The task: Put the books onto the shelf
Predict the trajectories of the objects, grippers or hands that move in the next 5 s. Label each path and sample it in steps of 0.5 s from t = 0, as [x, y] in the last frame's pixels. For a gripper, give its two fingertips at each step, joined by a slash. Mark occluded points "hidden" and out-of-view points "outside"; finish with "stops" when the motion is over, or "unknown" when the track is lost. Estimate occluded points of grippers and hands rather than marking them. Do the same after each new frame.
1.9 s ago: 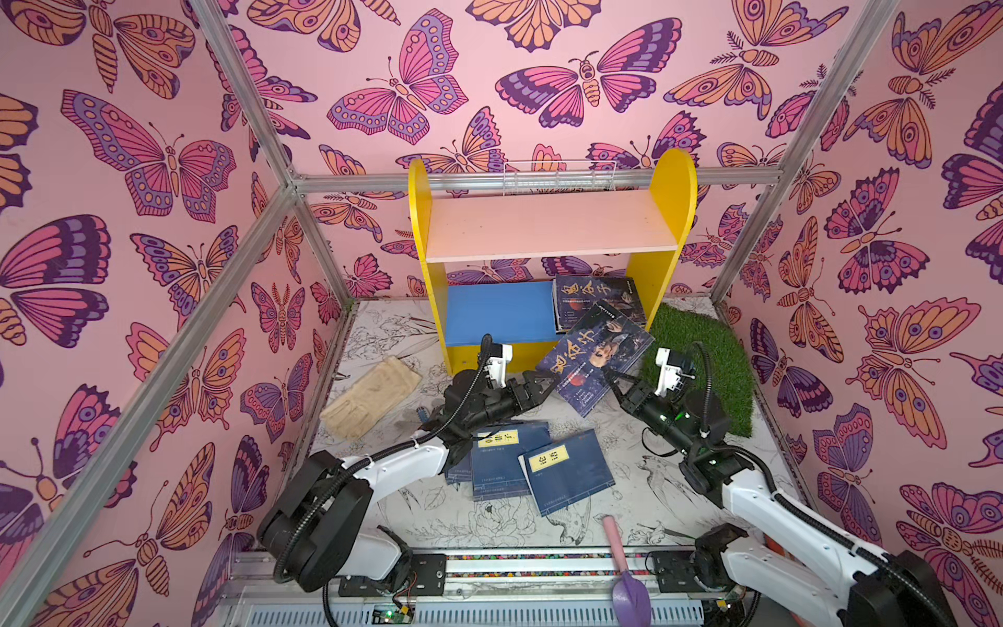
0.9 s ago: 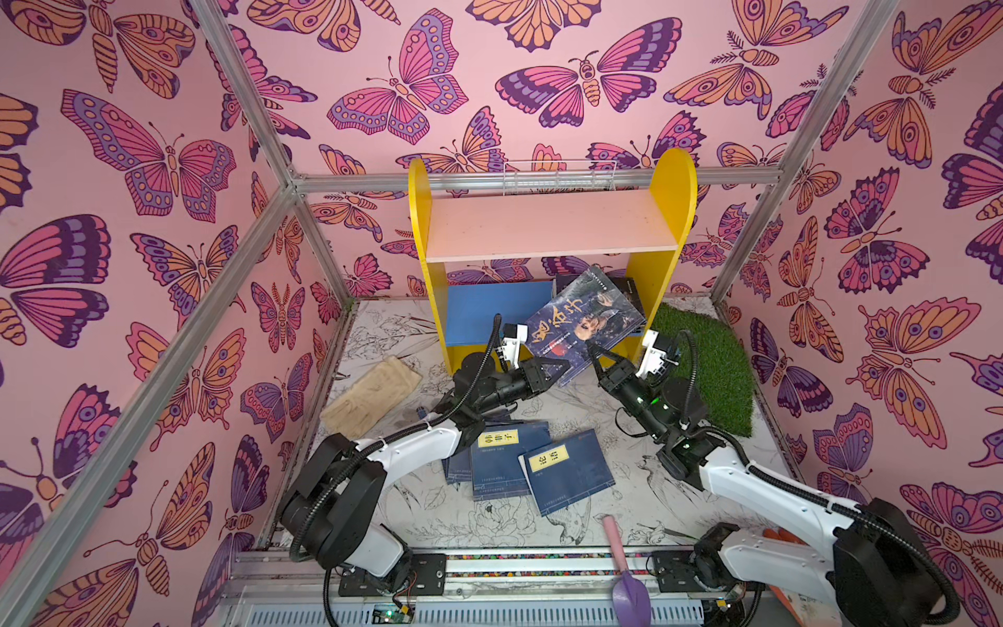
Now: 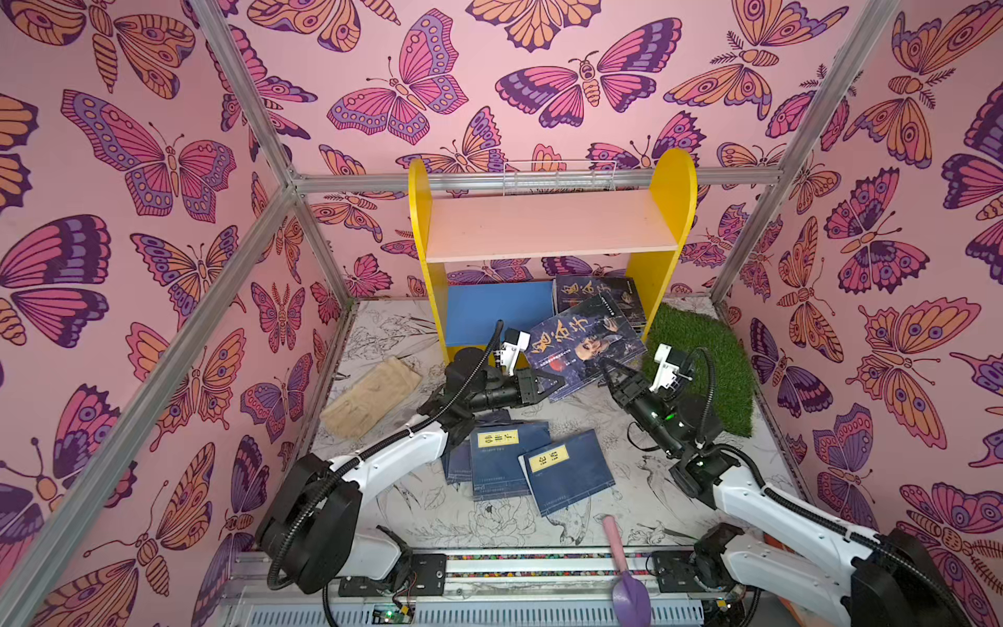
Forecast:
dark illustrated book: [585, 345] [567, 334] [583, 304] [591, 304] stops
robot's left gripper: [564, 384]/[565, 383] [524, 369]/[540, 361] [508, 379]/[527, 370] [506, 387]/[525, 377] [505, 389]/[525, 379] [505, 391]/[526, 380] [501, 392]/[523, 380] [498, 395]/[521, 382] stops
robot's right gripper: [601, 360]/[603, 362] [586, 344]/[587, 346] [592, 312]/[593, 314] [598, 307]/[599, 309] [611, 299]/[618, 316] [616, 311]/[627, 332] [610, 330]/[620, 340] [586, 347]/[586, 348] [598, 334]/[599, 335] [593, 333]/[593, 334] [575, 336]/[576, 336]

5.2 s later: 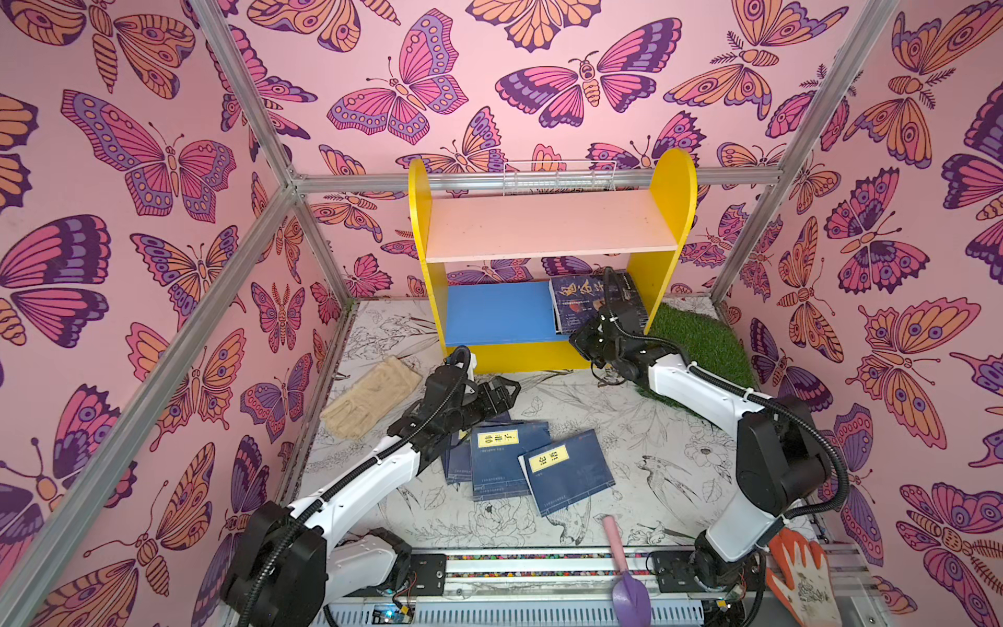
robot's left gripper: [495, 398]/[520, 386] [495, 398]/[520, 386] [496, 399]/[520, 387] [501, 402]/[526, 390] [514, 388]/[540, 378] [544, 323]/[573, 318] [553, 294]/[579, 289] [559, 288]/[573, 286] [563, 287]/[565, 287] stops
robot's right gripper: [572, 336]/[572, 336] [572, 327]/[572, 328] [586, 320]/[586, 320] [625, 326]/[625, 327] [664, 372]/[667, 375] [663, 399]/[666, 402] [659, 401]/[662, 404] [657, 405]/[660, 408] stops

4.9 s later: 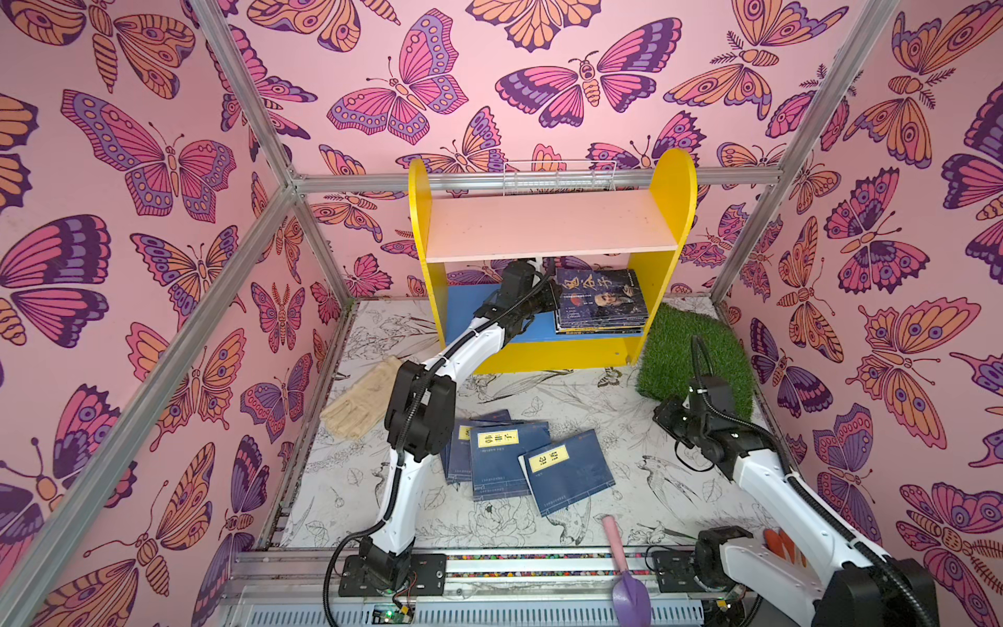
blue book with yellow label: [567, 472] [567, 472] [567, 472] [567, 472] [567, 472] [567, 472] [528, 434] [522, 439] [517, 441] [512, 435] [510, 433]
blue book with yellow label: [511, 458] [511, 458] [511, 458] [511, 458] [511, 458] [511, 458] [501, 450] [500, 447] [496, 443] [492, 437] [491, 435]
blue book with yellow label: [511, 462] [511, 462] [511, 462] [511, 462] [511, 462] [511, 462] [503, 455] [501, 452] [498, 448] [493, 442] [492, 439]
blue book with yellow label: [478, 447] [478, 447] [478, 447] [478, 447] [478, 447] [478, 447] [467, 439] [465, 437] [463, 434] stops
robot's left gripper: [564, 290]/[566, 290] [558, 294]/[571, 291] [525, 305]/[553, 298] [493, 427]/[528, 429] [507, 469]/[539, 475] [530, 467]/[531, 468] [501, 440]/[503, 439] [483, 450]/[486, 450] [479, 444]/[482, 443] [476, 438]/[478, 438] [474, 436]/[477, 436]
robot's right gripper: [656, 410]/[659, 413] [655, 411]/[658, 414] [643, 405]/[651, 411] [598, 444]/[620, 448] [588, 451]/[609, 454] [576, 447]/[592, 449] [563, 426]/[580, 429] [552, 420]/[568, 424] [548, 431]/[557, 433] stops

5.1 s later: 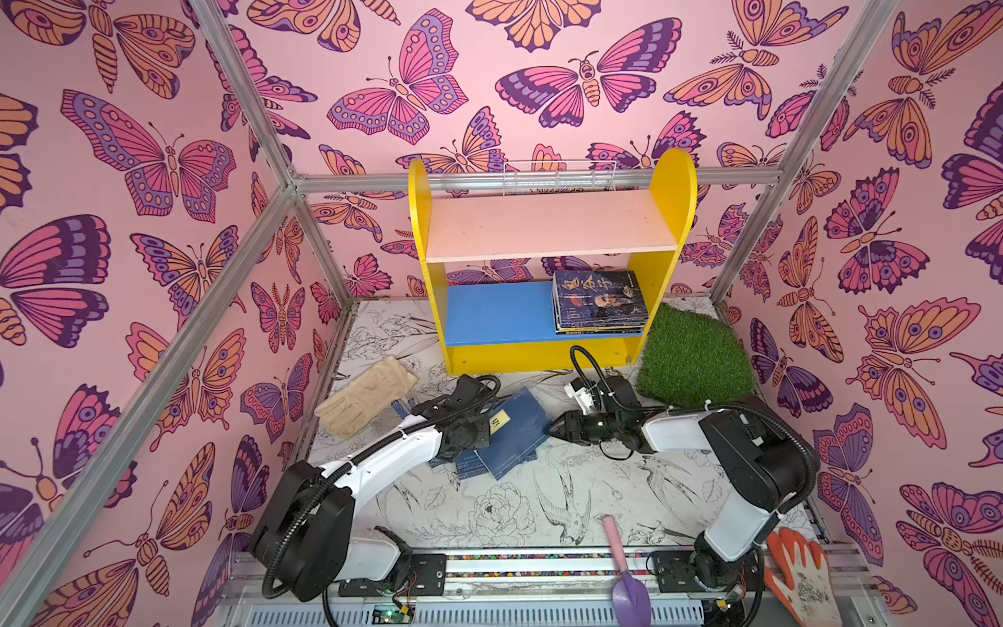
blue book with yellow label: [509, 433] [508, 431] [512, 429] [507, 357] [495, 318] [485, 312] stops
robot's left gripper: [474, 436]/[477, 436] [473, 434]/[475, 434] [432, 431]/[456, 421] [412, 447]/[436, 430] [409, 459]/[432, 440] [407, 462]/[432, 443] [407, 463]/[432, 444] [408, 466]/[433, 446] [409, 466]/[434, 446] [411, 463]/[437, 444] [416, 458]/[444, 439]
robot's right gripper: [545, 432]/[554, 434] [545, 422]/[547, 423] [554, 418]/[555, 418] [553, 371]/[554, 371] [531, 315]/[532, 316] [517, 315]/[518, 316] [517, 320]/[518, 321] [522, 324]/[524, 326] [516, 324]/[517, 326] [506, 319]/[523, 332] [527, 335]/[551, 344]

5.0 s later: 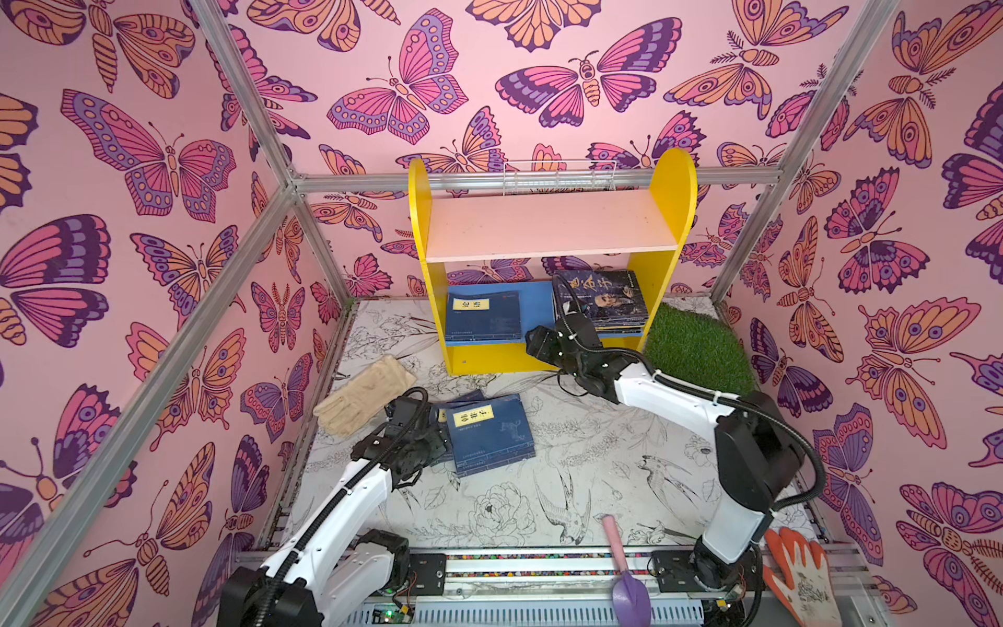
blue book with yellow label: [491, 433] [491, 433] [492, 433] [499, 434] [502, 434] [503, 434] [505, 433] [509, 430] [513, 421] [517, 411] [516, 396]
robot's left gripper: [416, 458]/[444, 439] [438, 455]/[461, 443] [451, 451]/[469, 443] [457, 451]/[475, 444] [464, 447]/[483, 440] [462, 437]/[485, 430] [466, 440]/[488, 434] [472, 445]/[494, 439] [478, 444]/[499, 439] [480, 438]/[501, 431] [468, 419]/[496, 401]
robot's right gripper: [527, 335]/[551, 344] [513, 415]/[533, 413] [514, 432]/[534, 430] [515, 435]/[535, 433] [519, 435]/[538, 432] [530, 426]/[550, 425] [530, 429]/[549, 427] [535, 440]/[551, 440] [544, 428]/[549, 429] [539, 414]/[540, 415] [550, 395]/[550, 396]

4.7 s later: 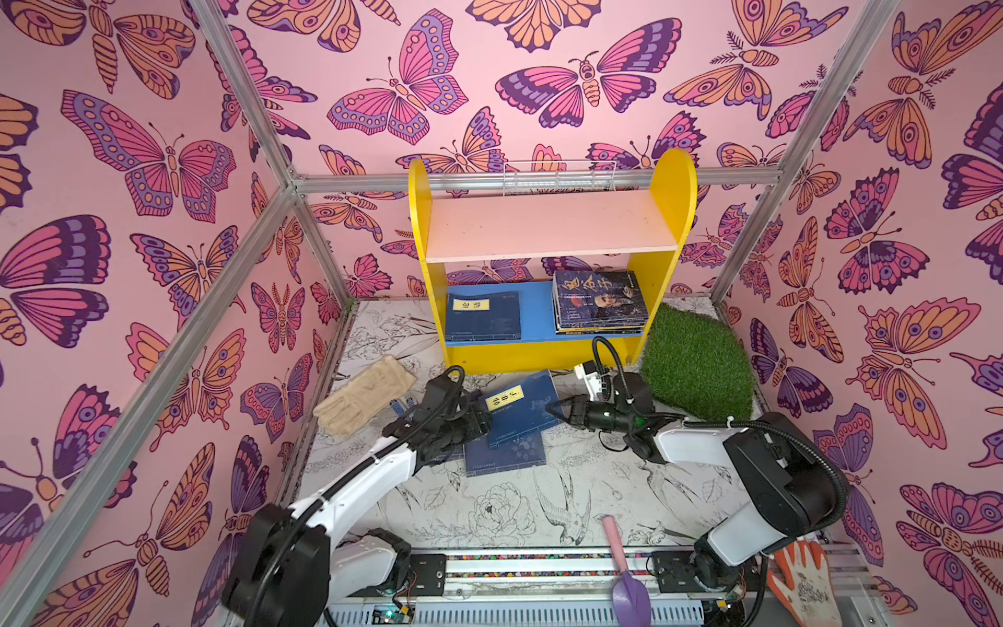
blue book with yellow label: [519, 408] [514, 389] [512, 382] [510, 382] [506, 379] [506, 369] [499, 341] [485, 309] stops
robot's left gripper: [468, 429]/[492, 417] [476, 416]/[500, 401] [494, 395]/[495, 394] [488, 394]/[489, 393] [485, 392]/[487, 391] [469, 396]/[484, 385] [427, 441]/[447, 419] [426, 449]/[446, 426] stops
robot's right gripper: [547, 408]/[548, 409] [549, 388]/[549, 388] [542, 383]/[542, 384] [545, 381]/[547, 384] [542, 385]/[543, 388] [543, 385]/[543, 385] [540, 329]/[540, 330] [510, 315]/[511, 317] [508, 318]/[510, 319] [500, 320]/[520, 326] [503, 328]/[524, 329]

